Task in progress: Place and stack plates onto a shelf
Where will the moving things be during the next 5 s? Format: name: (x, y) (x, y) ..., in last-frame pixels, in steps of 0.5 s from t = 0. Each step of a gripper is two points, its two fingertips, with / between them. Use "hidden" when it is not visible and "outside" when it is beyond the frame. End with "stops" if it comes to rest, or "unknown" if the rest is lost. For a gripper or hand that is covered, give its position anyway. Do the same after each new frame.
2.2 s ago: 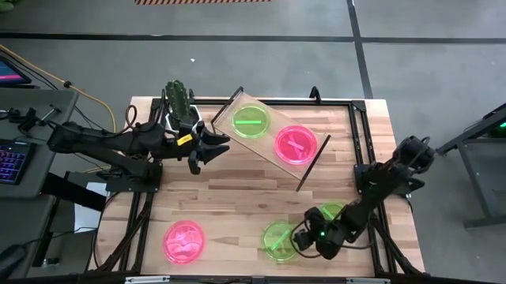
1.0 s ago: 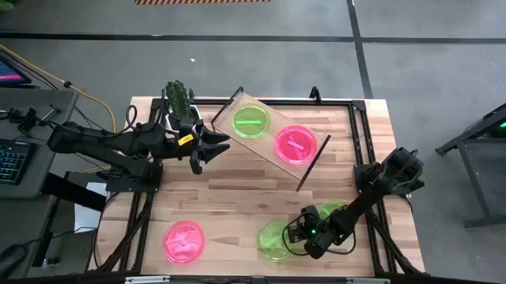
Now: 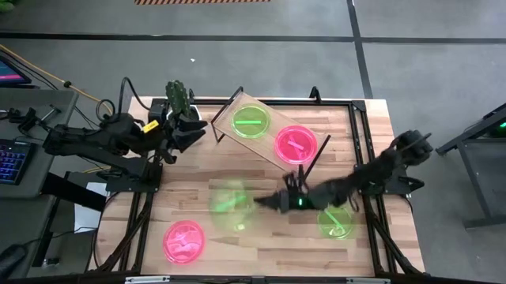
green translucent plate: (233, 207) (248, 137) (250, 116) (251, 118) (249, 121) stops
robot's left gripper: (207, 123)/(205, 131) (208, 124)/(205, 131) (207, 124)/(205, 131) (207, 124)/(205, 131) (207, 123)/(205, 131) (208, 124)/(207, 132) (209, 124)/(208, 132) (211, 125)/(209, 133) (207, 205)/(206, 213) (200, 221)/(195, 230) (201, 223)/(196, 231)
robot's right gripper: (254, 200)/(254, 200) (274, 120)/(274, 120) (267, 110)/(267, 110) (267, 109)/(267, 109) (263, 109)/(269, 109) (274, 138)/(282, 132) (278, 172)/(283, 164) (278, 171)/(284, 162) (285, 172)/(289, 163) stops

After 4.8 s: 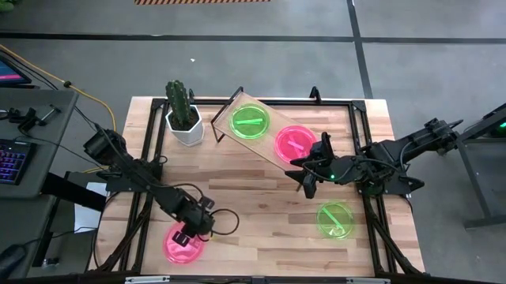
pink translucent plate: (183, 241) (183, 241) (187, 243) (207, 228) (236, 198) (275, 156) (295, 140) (296, 140) (296, 144) stops
robot's left gripper: (204, 224)/(199, 233) (201, 224)/(196, 232) (199, 227)/(199, 228) (210, 212)/(210, 212) (227, 183)/(227, 183) (264, 133)/(264, 133) (282, 129)/(282, 129) (284, 126)/(285, 127) (282, 124)/(287, 128) (279, 116)/(282, 121) (244, 137)/(241, 145)
robot's right gripper: (286, 172)/(290, 164) (285, 171)/(290, 162) (286, 171)/(290, 162) (286, 170)/(291, 162) (286, 170)/(291, 162) (286, 162)/(288, 152) (292, 153)/(294, 143) (292, 153)/(294, 143) (292, 153)/(294, 143) (292, 154)/(294, 144) (292, 159)/(294, 148)

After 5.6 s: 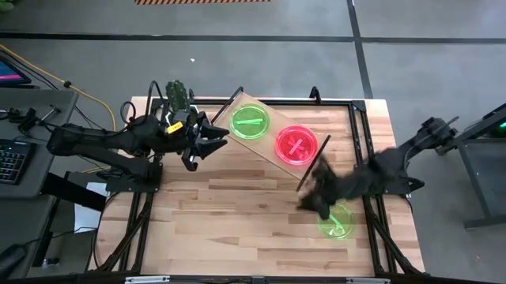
green translucent plate: (335, 219) (335, 219) (335, 219) (340, 216) (345, 218) (346, 220) (346, 220) (342, 220) (330, 219) (317, 219) (308, 219)
robot's right gripper: (296, 206)/(299, 199) (330, 254)/(341, 249) (325, 240)/(335, 235) (330, 236)/(338, 231) (338, 230)/(338, 230) (326, 232)/(326, 232) (329, 234)/(333, 232) (351, 229)/(352, 228) (341, 222)/(341, 222) (306, 219)/(306, 219) (324, 226)/(324, 226)

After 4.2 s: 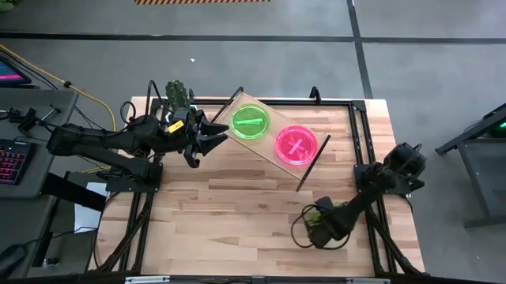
green translucent plate: (323, 219) (313, 219) (308, 219) (307, 219) (306, 219) (302, 222) (295, 227) (290, 229) (289, 231) (287, 232) (283, 234)
robot's right gripper: (326, 222)/(326, 222) (302, 222)/(302, 222) (332, 229)/(332, 229) (324, 213)/(326, 213) (318, 211)/(326, 210) (314, 213)/(319, 212) (311, 227)/(311, 227) (308, 221)/(309, 221) (304, 213)/(307, 213) (298, 218)/(302, 217) (300, 224)/(300, 224)

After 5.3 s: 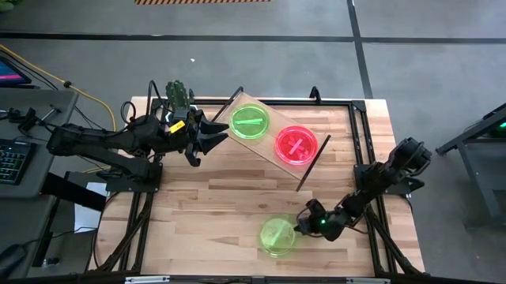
green translucent plate: (277, 237) (264, 230) (245, 170) (242, 132) (249, 106) (249, 112) (249, 117) (248, 122) stops
robot's left gripper: (229, 127)/(228, 134) (226, 125)/(224, 132) (203, 115)/(199, 122) (184, 117)/(178, 125) (191, 121)/(186, 130) (194, 123)/(189, 132) (194, 123)/(189, 132) (194, 122)/(190, 131) (194, 122)/(190, 131) (194, 120)/(190, 129) (204, 127)/(202, 137)
robot's right gripper: (294, 229)/(294, 229) (281, 226)/(281, 226) (254, 176)/(254, 176) (269, 107)/(269, 107) (269, 103)/(269, 103) (265, 110)/(265, 110) (267, 110)/(267, 110) (267, 114)/(267, 114) (263, 114)/(268, 114) (259, 111)/(267, 111) (283, 119)/(292, 115)

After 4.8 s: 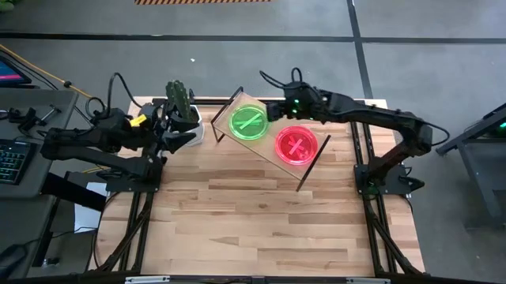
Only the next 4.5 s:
robot's left gripper: (198, 124)/(195, 133) (208, 130)/(208, 135) (204, 139)/(204, 139) (200, 149)/(200, 149) (200, 151)/(200, 151) stops
robot's right gripper: (265, 107)/(274, 105) (298, 125)/(305, 121) (309, 139)/(309, 139) (315, 147)/(315, 147) (321, 155)/(321, 155) (329, 153)/(329, 153) (327, 156)/(327, 156) (319, 167)/(319, 167) stops

